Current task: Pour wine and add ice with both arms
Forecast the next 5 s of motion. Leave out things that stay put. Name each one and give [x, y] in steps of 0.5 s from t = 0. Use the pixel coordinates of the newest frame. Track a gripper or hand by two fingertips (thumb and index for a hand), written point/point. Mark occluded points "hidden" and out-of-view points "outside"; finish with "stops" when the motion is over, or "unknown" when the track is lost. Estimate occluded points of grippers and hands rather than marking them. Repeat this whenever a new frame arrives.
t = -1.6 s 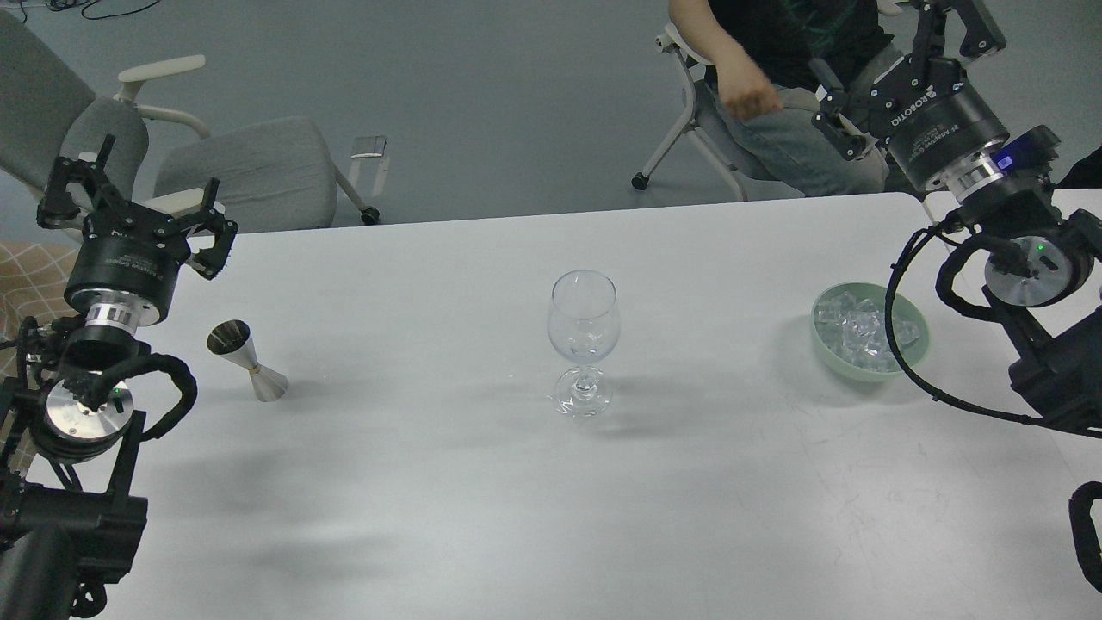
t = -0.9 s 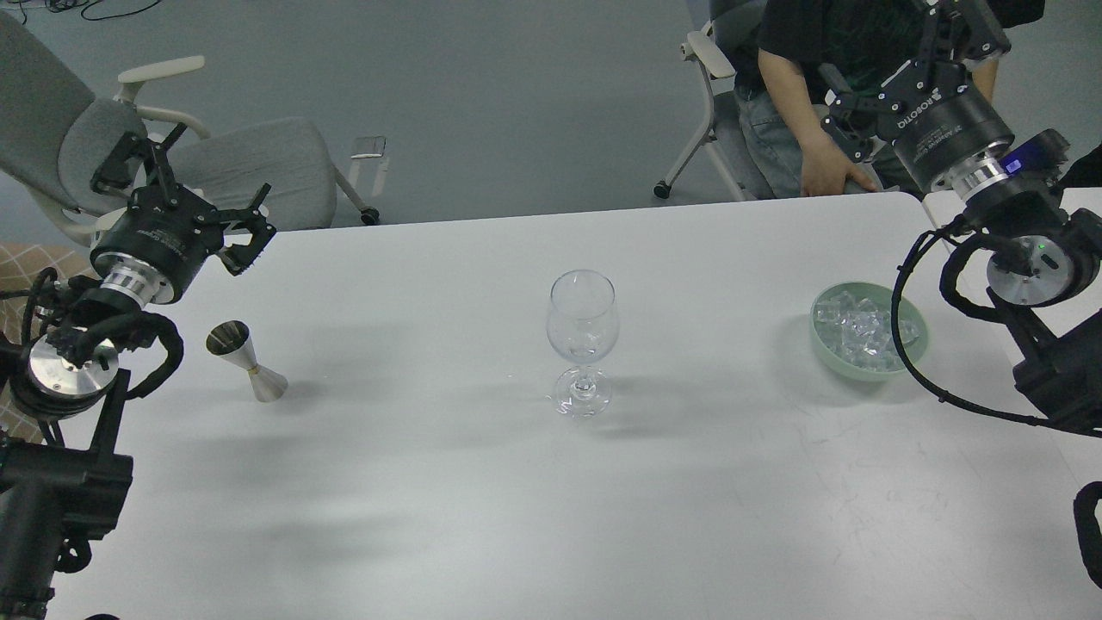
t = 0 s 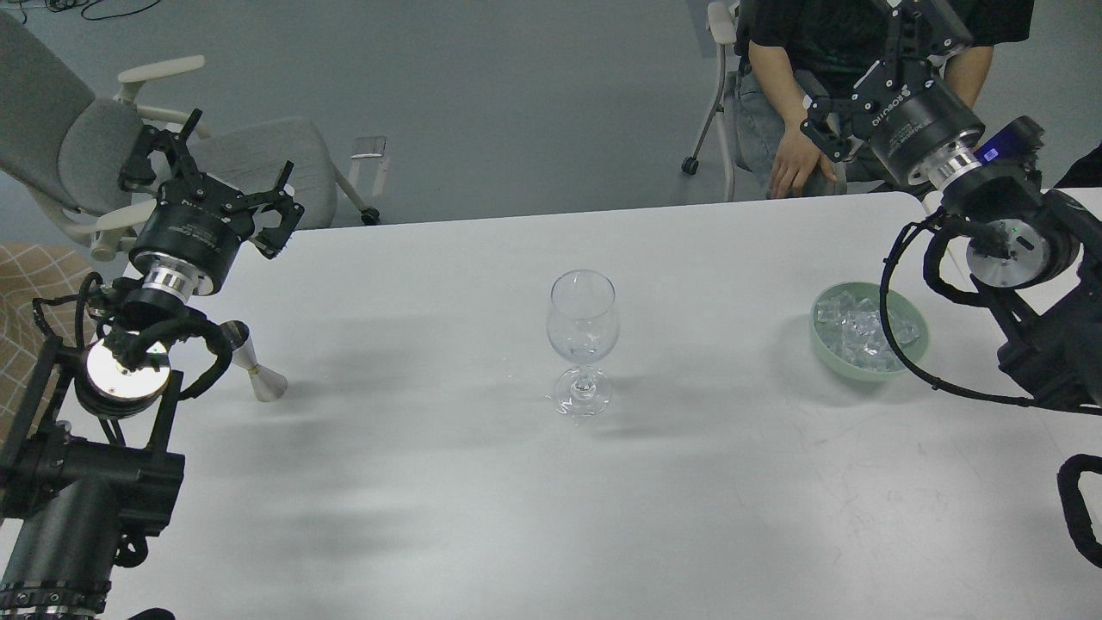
human hand on the left: [833, 176]/[797, 195] [834, 166]/[809, 182] [833, 163]/[817, 178] [826, 180]/[812, 198] [835, 183]/[818, 200] [849, 175]/[824, 188] outside outside outside outside outside
robot's left gripper: [197, 114]/[281, 161] [216, 121]/[300, 166] [228, 123]/[309, 171] [216, 122]/[297, 170] [215, 135]/[294, 184] [126, 201]/[215, 248] [92, 329]/[186, 364] [160, 374]/[241, 395] [184, 360]/[261, 379] [217, 341]/[288, 361] [239, 332]/[274, 341]
robot's right gripper: outside/[802, 74] outside/[800, 68] outside/[798, 69] outside/[803, 67] outside/[794, 78] [843, 18]/[786, 95] [829, 18]/[774, 96] [829, 24]/[776, 102] [820, 28]/[770, 105] stops

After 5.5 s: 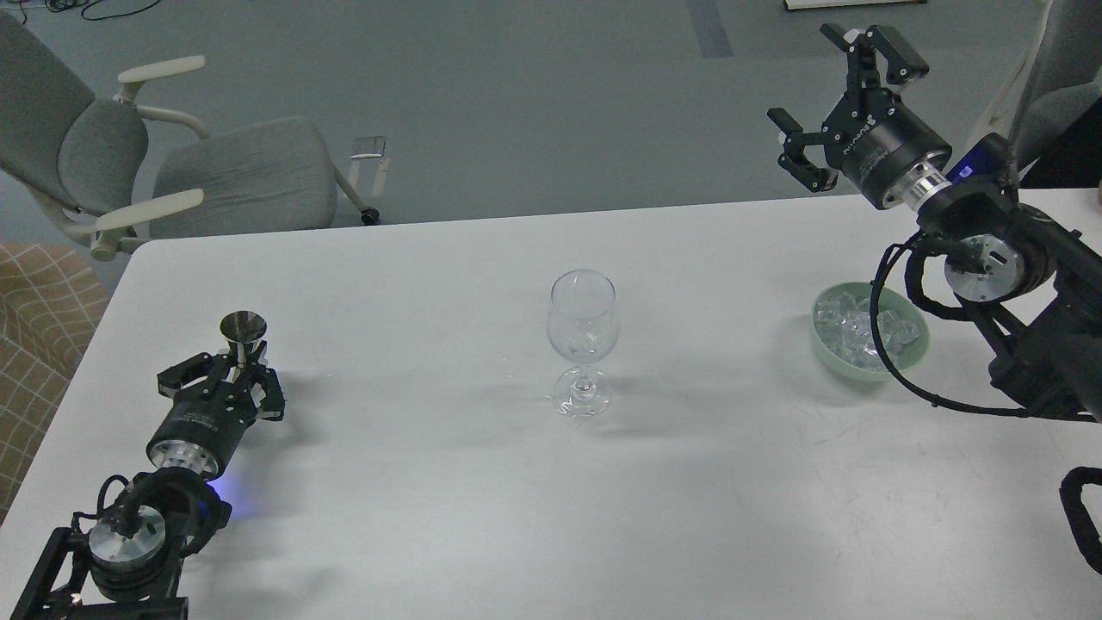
steel jigger: [245, 350] [249, 315] [272, 257] [325, 231] [385, 255] [441, 269] [484, 260] [485, 241] [511, 246] [524, 250] [525, 253]
robot's left gripper: [252, 342]/[252, 342] [257, 305]/[257, 305] [288, 239]/[288, 239] [347, 209]/[347, 209] [408, 241]/[408, 241] [474, 271]/[474, 271] [504, 250]/[504, 250] [497, 232]/[497, 232] [523, 237]/[523, 237] [541, 239]/[541, 239] [529, 240]/[529, 240]

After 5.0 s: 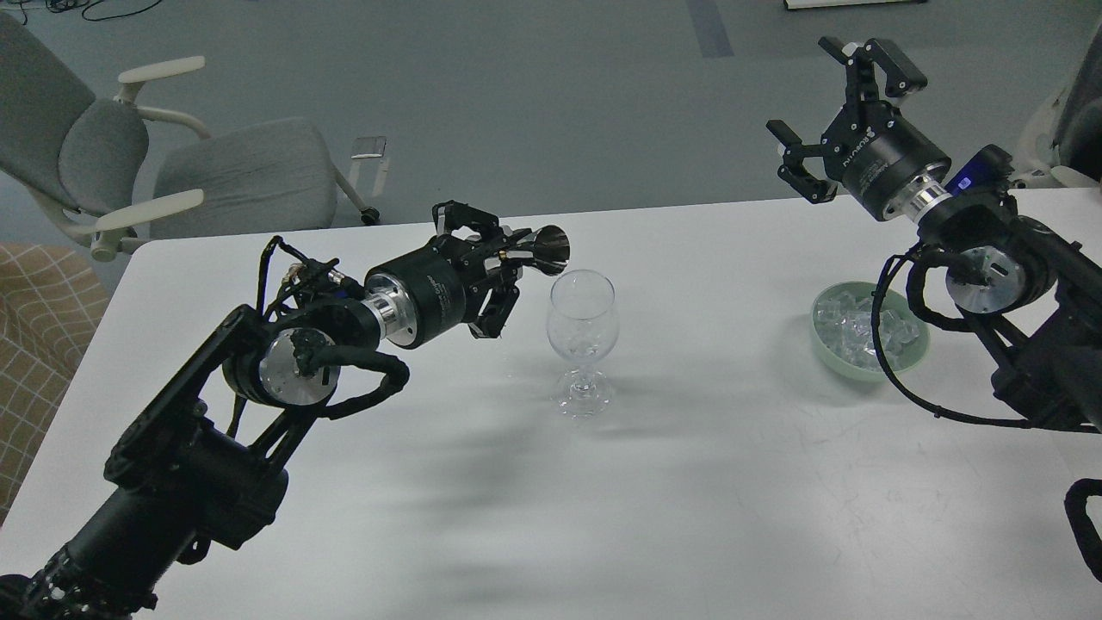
steel jigger: [525, 253] [529, 257] [533, 262] [532, 241] [529, 228] [523, 226] [457, 222] [318, 259] [277, 327] [277, 349] [276, 354]
robot's left gripper: [529, 240]/[529, 240] [540, 249]/[540, 249] [532, 245]/[532, 245] [529, 215]/[529, 215] [527, 199]/[527, 199] [529, 193]/[529, 193] [467, 182]/[467, 182] [321, 249]/[321, 249] [288, 321]/[288, 321] [279, 337]/[287, 340] [265, 335]/[296, 346]

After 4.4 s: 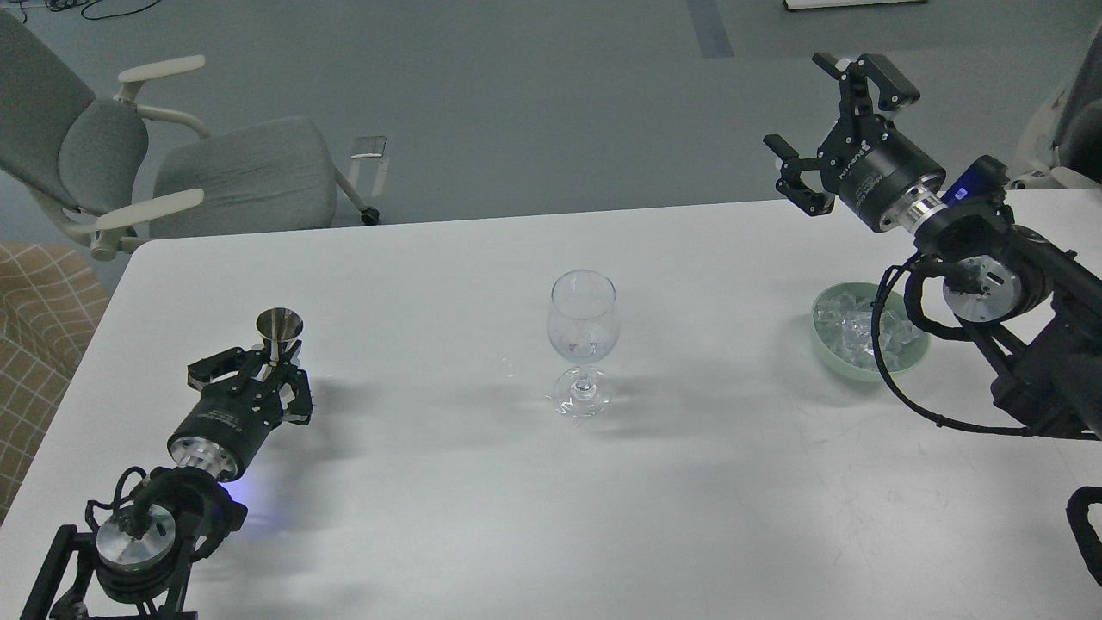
robot's left gripper: [283, 338]/[289, 340] [273, 336]/[290, 342] [257, 334]/[303, 350] [239, 338]/[311, 362] [207, 392]/[280, 421] [133, 318]/[215, 356] [207, 130]/[289, 186] [238, 114]/[313, 177] stops
robot's right gripper: [817, 64]/[771, 138] [815, 65]/[769, 139] [815, 66]/[769, 140] [815, 69]/[769, 143] [827, 74]/[781, 147] [891, 74]/[849, 152] [910, 198]/[947, 231] [877, 303]/[941, 293] [835, 326]/[891, 310] [841, 329]/[882, 318] [851, 328]/[862, 324]

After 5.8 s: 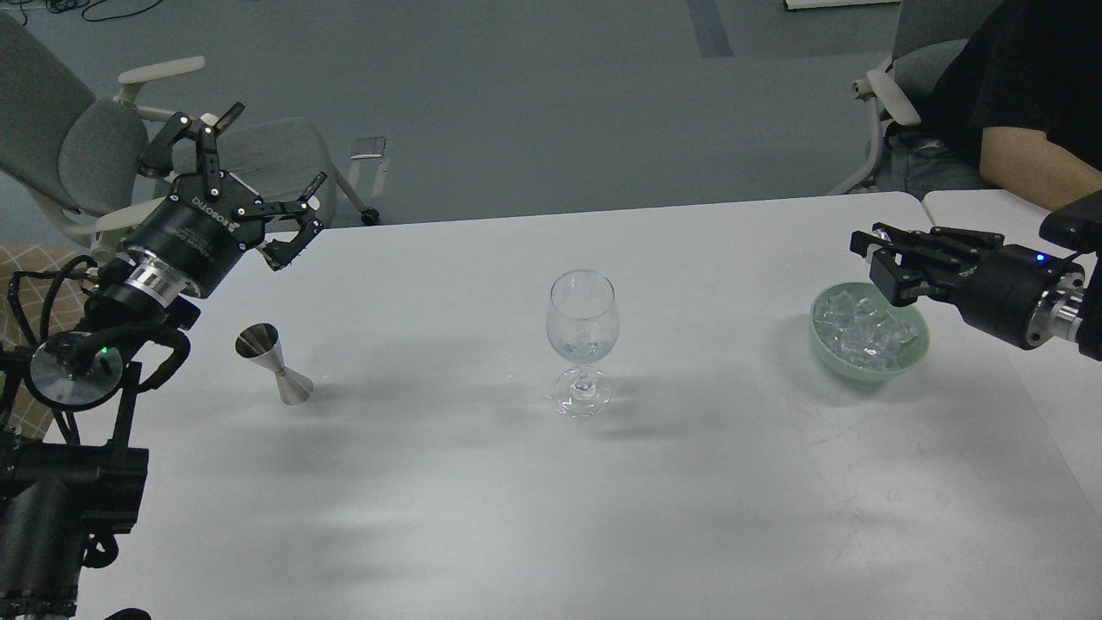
clear ice cube: [875, 236] [739, 190] [616, 247] [598, 267] [588, 268] [582, 273] [583, 306] [584, 340] stops
robot's left gripper: [240, 108]/[317, 171] [241, 109]/[317, 172] [242, 108]/[319, 171] [244, 113]/[319, 175] [243, 110]/[319, 173] [242, 108]/[318, 171] [239, 106]/[316, 169] [220, 80]/[299, 141] [187, 67]/[274, 119] [188, 56]/[273, 113] unknown
robot's right gripper: [860, 245]/[862, 245] [714, 185]/[715, 184] [590, 264]/[591, 262] [589, 279]/[591, 277] [570, 282]/[575, 276] [562, 296]/[586, 268] [548, 286]/[599, 231] outside/[670, 16] outside/[689, 9] outside/[651, 43] unknown

